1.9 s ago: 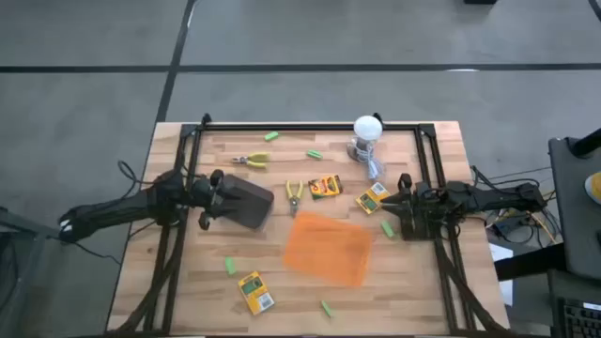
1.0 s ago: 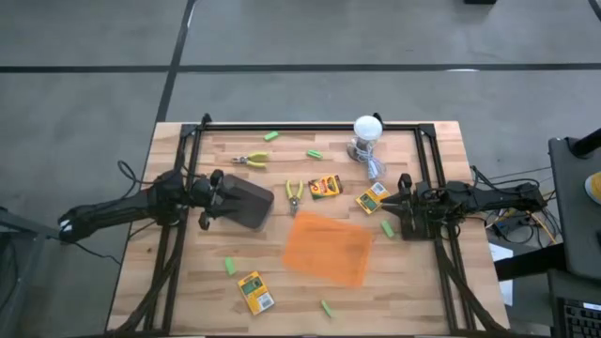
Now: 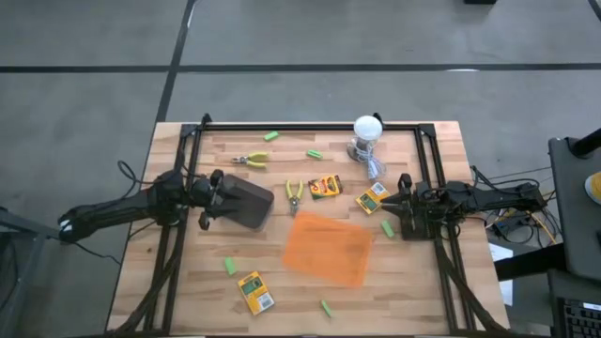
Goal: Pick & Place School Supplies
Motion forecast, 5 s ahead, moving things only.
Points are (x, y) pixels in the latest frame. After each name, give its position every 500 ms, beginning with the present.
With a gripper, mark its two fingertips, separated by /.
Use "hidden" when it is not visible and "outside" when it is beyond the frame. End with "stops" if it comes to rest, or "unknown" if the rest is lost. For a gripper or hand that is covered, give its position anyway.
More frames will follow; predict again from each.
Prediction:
robot's left gripper: (244, 203)/(242, 213) (244, 203)/(242, 213) (244, 203)/(242, 213) (244, 201)/(242, 211) (242, 197)/(239, 206) (239, 179)/(240, 189) (249, 162)/(253, 172) (251, 145)/(256, 153) (255, 148)/(259, 155) (257, 143)/(262, 150) (257, 152)/(261, 159)

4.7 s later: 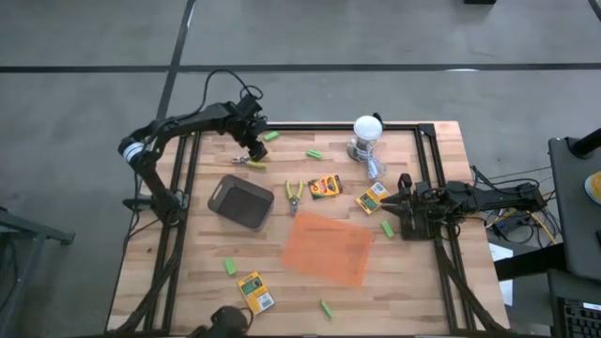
yellow-handled pliers: (252, 161) (252, 161) (252, 161) (252, 160) (254, 157) (249, 153) (238, 159) (233, 179) (235, 190) (237, 201) (238, 206)
robot's left gripper: (257, 147)/(262, 154) (258, 150)/(262, 157) (258, 153)/(261, 160) (260, 156)/(261, 159) (260, 157)/(261, 159) (257, 143)/(259, 145) (244, 148)/(245, 150) (242, 175)/(243, 178) (245, 192)/(246, 195) (243, 199)/(244, 201) (243, 198)/(245, 202)

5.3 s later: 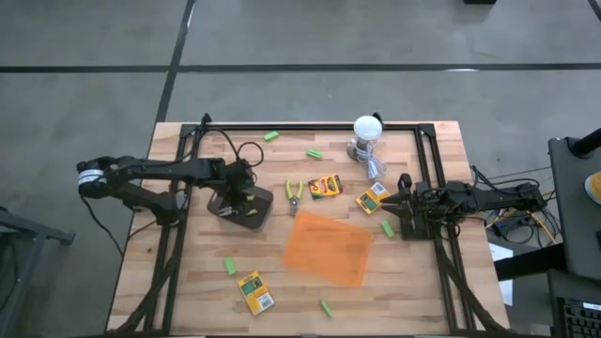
robot's left gripper: (243, 197)/(246, 203) (251, 192)/(254, 199) (256, 172)/(265, 177) (265, 171)/(276, 172) (277, 174)/(289, 175) (280, 180)/(292, 180) (280, 183)/(292, 183) stops

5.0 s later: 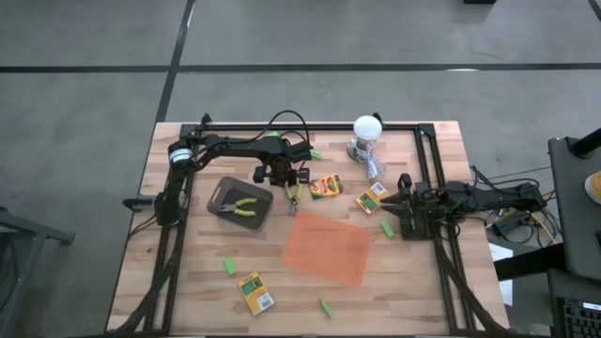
yellow-handled pliers: (294, 196) (296, 194) (298, 192) (288, 178) (261, 174) (242, 188) (235, 201) (236, 207) stops
robot's left gripper: (283, 186)/(288, 186) (284, 185)/(286, 186) (288, 179)/(291, 179) (280, 165)/(282, 165) (259, 156)/(262, 157) (241, 171)/(243, 174) (240, 190)/(240, 193) (244, 196)/(244, 199) (242, 201)/(242, 203) stops

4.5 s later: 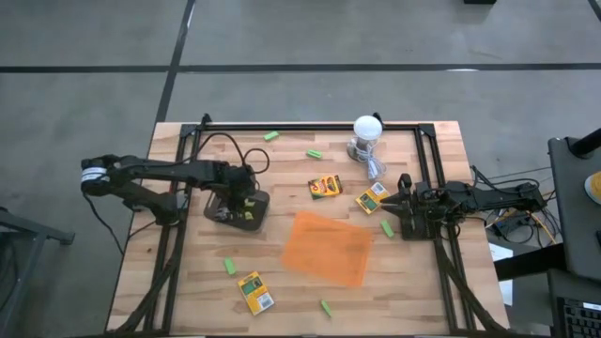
robot's left gripper: (242, 199)/(243, 205) (241, 198)/(243, 205) (243, 188)/(246, 195) (251, 181)/(255, 187) (250, 186)/(254, 192) (254, 198)/(257, 206) (258, 217)/(259, 225) (273, 221)/(273, 231) (275, 231)/(275, 241) (251, 261)/(251, 271) (246, 275)/(247, 284)

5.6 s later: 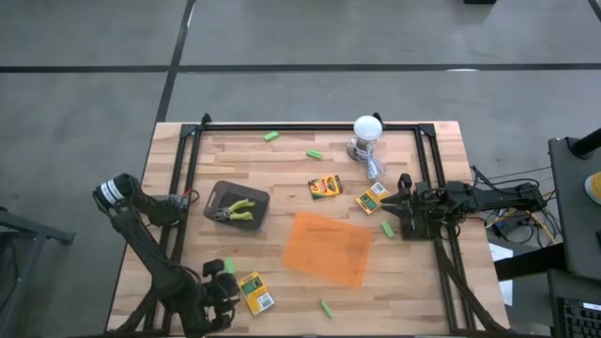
yellow crayon box: (255, 293) (255, 293) (257, 293) (263, 292) (271, 290) stops
robot's left gripper: (239, 291)/(240, 300) (239, 296)/(241, 305) (242, 291)/(244, 299) (252, 284)/(253, 292) (258, 281)/(260, 290) (250, 270)/(251, 279) (252, 265)/(253, 275) (252, 267)/(252, 277) (251, 265)/(251, 275) (249, 265)/(250, 274) (246, 263)/(247, 273)
robot's right gripper: (381, 207)/(380, 202) (381, 207)/(380, 202) (381, 207)/(380, 202) (381, 207)/(380, 202) (381, 207)/(380, 202) (381, 207)/(380, 202) (381, 207)/(380, 202) (388, 191)/(387, 186) (373, 189)/(373, 185) (344, 211)/(343, 208) (335, 248)/(335, 246)

